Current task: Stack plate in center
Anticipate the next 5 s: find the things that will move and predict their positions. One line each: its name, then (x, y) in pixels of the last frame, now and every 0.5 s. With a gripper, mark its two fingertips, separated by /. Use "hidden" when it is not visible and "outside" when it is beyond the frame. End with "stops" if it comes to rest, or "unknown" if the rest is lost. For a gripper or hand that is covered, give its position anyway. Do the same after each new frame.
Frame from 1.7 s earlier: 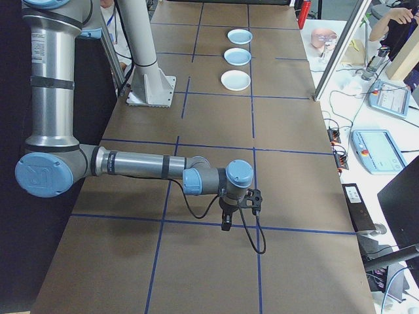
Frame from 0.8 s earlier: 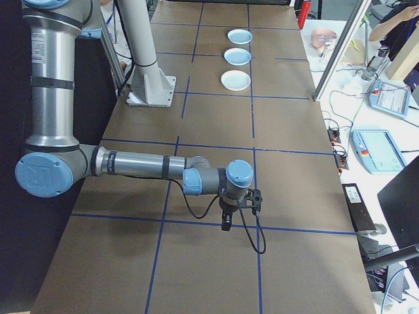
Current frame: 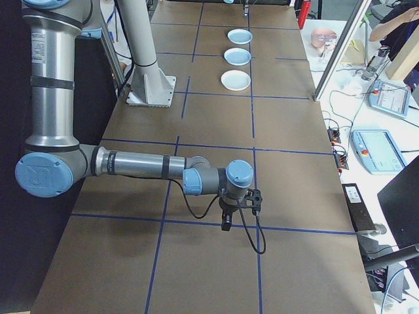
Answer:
light blue plate: (240, 37) (240, 37) (240, 37) (240, 37) (240, 37) (240, 39) (240, 40) (240, 42) (240, 47) (240, 52) (239, 53)
right gripper: (245, 16)/(245, 14) (244, 23)/(244, 20) (243, 30)/(243, 27) (243, 32)/(243, 29) (242, 31)/(242, 30) (242, 33)/(242, 32) (242, 35)/(242, 33) (242, 37)/(242, 35) (241, 41)/(241, 40) (240, 46)/(240, 44) (239, 47)/(239, 45)

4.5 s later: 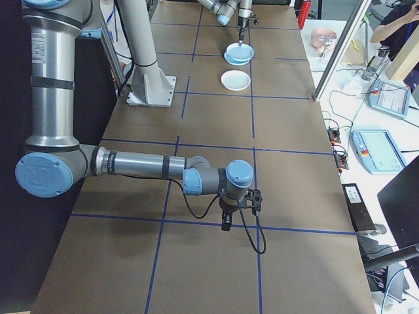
white plate: (236, 80) (236, 80) (236, 80) (236, 80) (236, 80) (236, 80) (236, 80) (236, 80) (236, 80) (237, 79) (243, 73)
right gripper: (240, 46)/(240, 44) (239, 47)/(239, 45) (238, 47)/(238, 46) (238, 47)/(238, 45) (239, 50)/(239, 46) (238, 57)/(236, 54) (237, 64)/(234, 62) (235, 70)/(233, 68) (234, 72)/(233, 70) (235, 72)/(235, 70) (240, 65)/(240, 64)

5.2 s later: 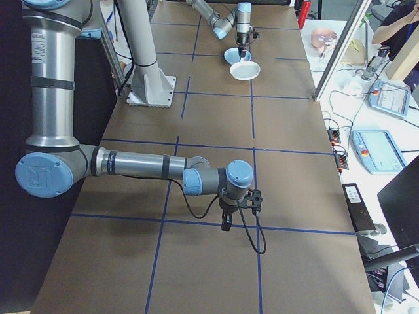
white plate: (245, 71) (247, 55) (244, 52) (241, 51) (239, 51) (239, 51) (237, 55) stops
right gripper: (242, 63)/(242, 61) (245, 48)/(245, 46) (244, 45)/(243, 43) (242, 43)/(241, 42) (240, 43)/(240, 41) (240, 43)/(240, 42) (240, 44)/(240, 41) (242, 29)/(242, 26) (245, 13)/(245, 10) outside outside

